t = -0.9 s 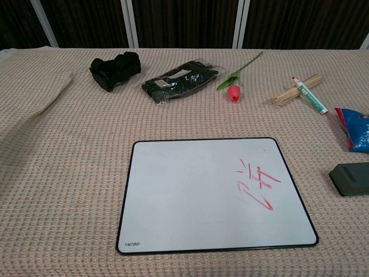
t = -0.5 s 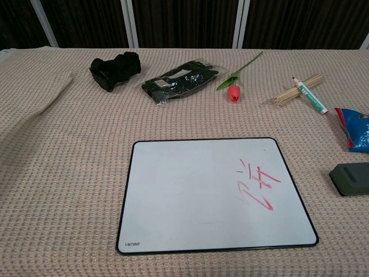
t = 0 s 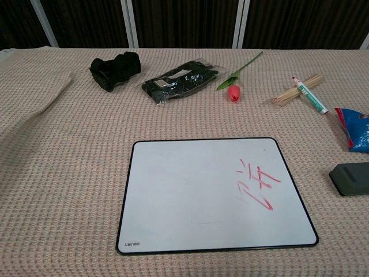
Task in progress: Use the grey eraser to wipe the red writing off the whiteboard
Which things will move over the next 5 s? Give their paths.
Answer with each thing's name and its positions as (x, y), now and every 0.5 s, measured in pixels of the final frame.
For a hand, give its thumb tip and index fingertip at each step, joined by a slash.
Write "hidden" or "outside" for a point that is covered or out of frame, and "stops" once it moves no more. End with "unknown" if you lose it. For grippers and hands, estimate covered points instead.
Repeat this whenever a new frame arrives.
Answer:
grey whiteboard eraser: (364, 179) (364, 179) (364, 179) (364, 179) (364, 179) (364, 179) (363, 178) (352, 173) (310, 157) (258, 145) (246, 157)
five-fingered robot hand: outside outside outside (368, 178)/(343, 134) (368, 185)/(342, 144) (368, 188)/(345, 155) (367, 188)/(346, 163) (354, 182)/(334, 159) (308, 165)/(290, 144) (251, 152)/(239, 132) (239, 166)/(227, 145)

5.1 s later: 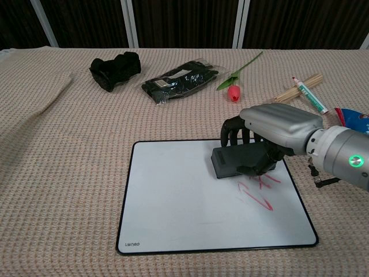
grey whiteboard eraser: (244, 160) (265, 197) (271, 200) (261, 169) (259, 162) (278, 176) (321, 163) (355, 156) (364, 163) stops
five-fingered robot hand: (237, 169)/(224, 147) (261, 211)/(240, 184) (266, 213)/(246, 186) (256, 179)/(240, 156) (253, 171)/(239, 150) (273, 187)/(256, 163) (315, 173)/(298, 151) (359, 163)/(336, 142) (368, 162)/(335, 116) outside outside

